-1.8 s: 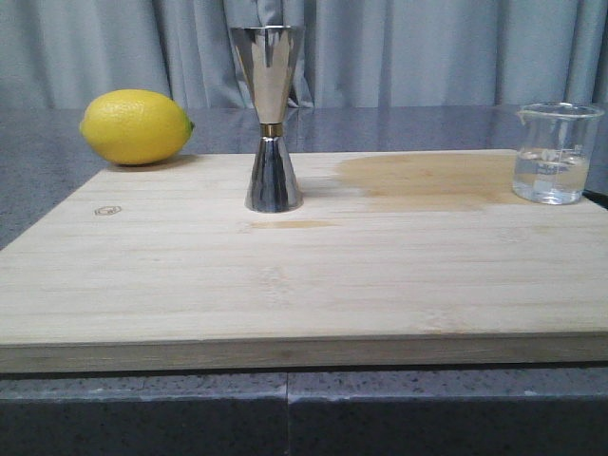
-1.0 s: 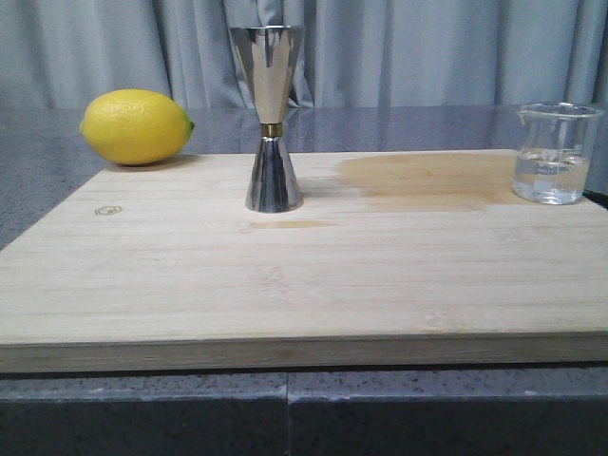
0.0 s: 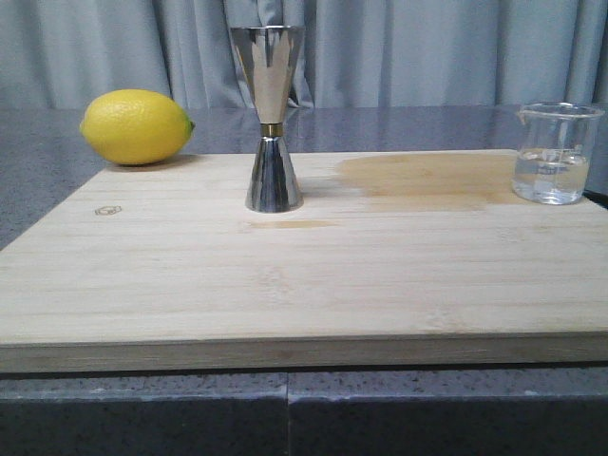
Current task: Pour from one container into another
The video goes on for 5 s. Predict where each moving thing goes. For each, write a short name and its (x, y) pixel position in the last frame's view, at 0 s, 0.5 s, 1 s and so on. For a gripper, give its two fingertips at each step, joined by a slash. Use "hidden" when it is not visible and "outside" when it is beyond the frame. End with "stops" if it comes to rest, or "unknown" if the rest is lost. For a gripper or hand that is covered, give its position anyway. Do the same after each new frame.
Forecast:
robot's left gripper: outside outside outside outside outside (64, 36)/(85, 27) (160, 127)/(172, 134) (261, 120)/(275, 132) (292, 121)/(304, 131) (292, 125)/(302, 135) (290, 134)/(299, 142)

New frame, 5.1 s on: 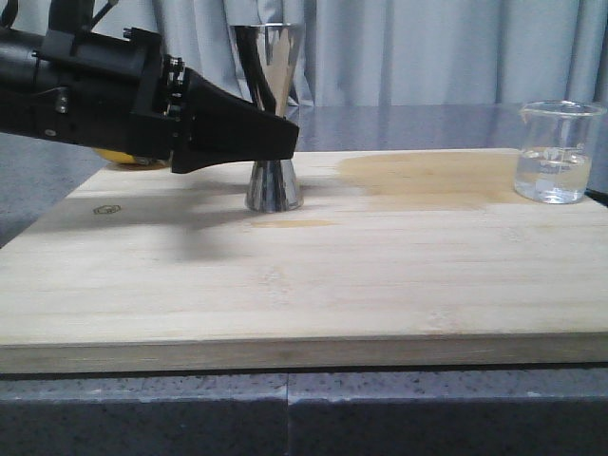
steel double-cone jigger: (270, 119) (270, 119) (272, 118) (274, 117) (277, 111) (283, 95) (286, 82) stops
robot's left gripper: (290, 135)/(298, 143) (290, 137)/(296, 143) (290, 137)/(295, 142) (291, 136)/(296, 140) (295, 129)/(299, 132) (302, 104)/(305, 107) (304, 97)/(307, 99) stops
robot's right gripper: outside outside outside outside outside outside outside outside (555, 166)/outside (516, 149)/(592, 142) (503, 148)/(577, 140)

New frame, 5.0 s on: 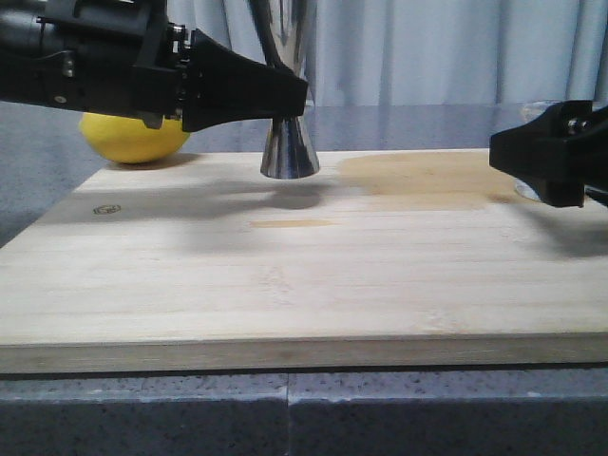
steel double-cone jigger: (286, 82) (286, 82) (286, 83) (286, 84) (286, 84) (299, 86) (315, 90) (326, 92) stops
small clear glass beaker: (557, 153) (557, 153) (542, 139) (528, 125) (486, 0) hidden hidden hidden hidden hidden hidden
robot's left gripper: (304, 96)/(308, 98) (304, 96)/(308, 98) (304, 96)/(308, 98) (304, 98)/(307, 100) (304, 98)/(307, 100) (317, 100)/(321, 102) (336, 103)/(339, 105) (345, 104)/(349, 107) stops
robot's right gripper: (503, 148)/(577, 140) (506, 147)/(568, 142) (514, 145)/(561, 140) (496, 119)/(541, 112) outside outside outside outside outside outside outside

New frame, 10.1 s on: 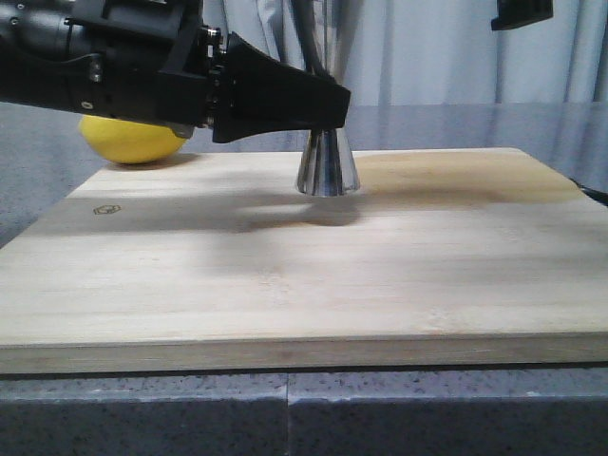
small clear glass beaker: hidden hidden hidden hidden hidden hidden (454, 58) (440, 90) (431, 118) (423, 131) (418, 132)
robot's right gripper: outside outside outside outside outside outside (436, 50)/(458, 42) (415, 91)/(435, 82) (405, 122)/(424, 113) (395, 131)/(414, 123) (392, 133)/(410, 126)

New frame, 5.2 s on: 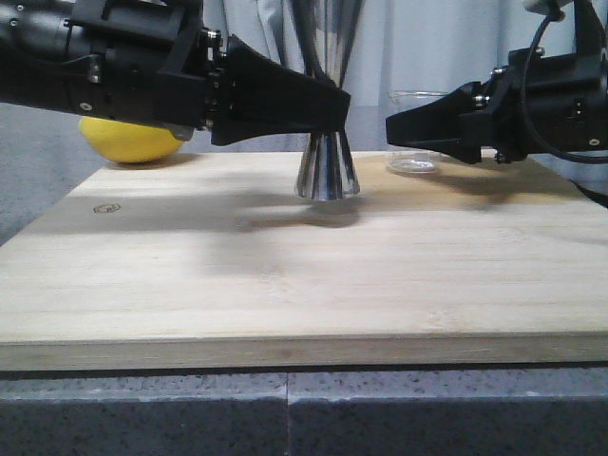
steel double-cone jigger: (327, 97) (327, 97) (327, 97) (327, 97) (315, 95) (276, 89) (231, 80) (213, 74) (235, 75) (239, 85) (240, 106)
robot's left gripper: (345, 109)/(349, 111) (345, 109)/(349, 111) (345, 109)/(349, 111) (345, 109)/(349, 111) (345, 109)/(349, 111) (274, 94)/(277, 96) (219, 93)/(221, 95) (224, 90)/(226, 91) (254, 85)/(257, 87) (255, 100)/(258, 102) (257, 117)/(259, 120)
robot's right gripper: (393, 133)/(411, 126) (394, 154)/(417, 145) (390, 150)/(422, 139) (395, 91)/(430, 83) outside outside outside outside outside outside outside

